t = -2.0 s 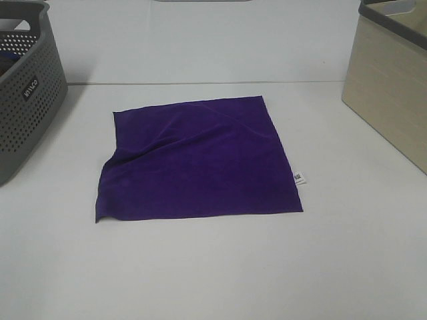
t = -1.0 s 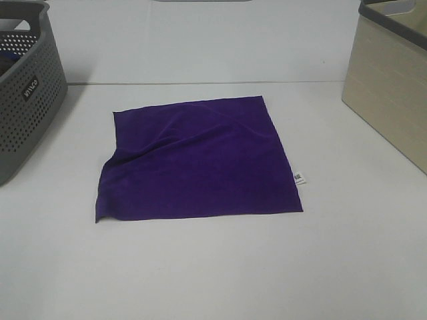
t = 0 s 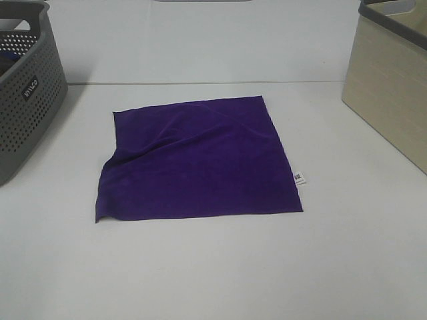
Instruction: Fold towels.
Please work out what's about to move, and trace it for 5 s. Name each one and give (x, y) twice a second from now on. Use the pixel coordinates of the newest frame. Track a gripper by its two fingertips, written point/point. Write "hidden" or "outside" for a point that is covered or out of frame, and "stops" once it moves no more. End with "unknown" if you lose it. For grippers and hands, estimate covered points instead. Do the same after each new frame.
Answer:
left gripper: outside outside outside outside outside (27, 165)/(6, 176) (92, 187)/(37, 199) (117, 192)/(65, 202) (122, 188)/(71, 200) (130, 188)/(84, 206) (160, 200)/(138, 210)
right gripper: outside outside outside outside outside (349, 134)/(394, 140) (300, 161)/(328, 172) (291, 172)/(320, 185) (291, 173)/(320, 185) (290, 170)/(318, 186) (275, 188)/(292, 191)

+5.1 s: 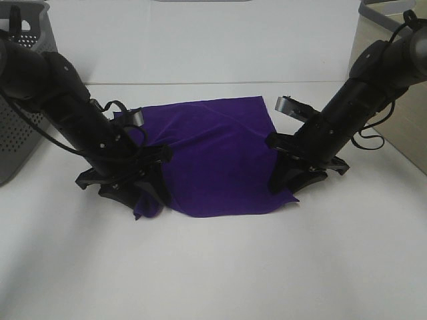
purple towel: (208, 157) (208, 155) (209, 167) (210, 162) (207, 144) (204, 137) (204, 142) (205, 147) stops
left gripper: (164, 202)/(147, 210) (157, 211)/(151, 214) (136, 222)/(130, 225) (124, 189)/(118, 192) (129, 146)/(123, 150) (140, 123)/(136, 127) (142, 130)/(137, 132) (140, 142)/(127, 144) (130, 150)/(88, 149) (111, 140)/(74, 148) (125, 142)/(93, 156)
right gripper: (273, 191)/(288, 192) (281, 193)/(286, 194) (299, 206)/(305, 208) (311, 176)/(316, 177) (299, 115)/(305, 117) (286, 106)/(291, 108) (279, 118)/(284, 119) (275, 131)/(287, 132) (279, 126)/(319, 124) (310, 92)/(359, 90) (326, 57)/(382, 57)

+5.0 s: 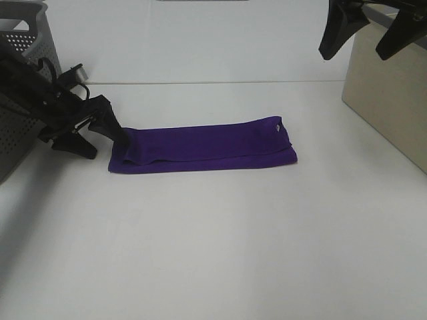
purple towel: (205, 147) (207, 147) (209, 149) (213, 143) (229, 142) (237, 145) (244, 147) stops
left gripper: (125, 142)/(93, 156) (156, 139)/(126, 150) (147, 150)/(143, 153) (177, 109)/(172, 112) (230, 114)/(225, 117) (266, 122)/(256, 125) (286, 109)/(255, 112) (218, 91)/(185, 83) (82, 28)/(39, 23) outside outside
right gripper: (326, 57)/(382, 57) (349, 60)/(410, 56) (364, 38)/(426, 33) (367, 26)/(426, 21) (368, 23)/(426, 18) (368, 23)/(426, 18) (367, 22)/(426, 18) (370, 20)/(426, 16) (394, 11)/(426, 7) outside outside

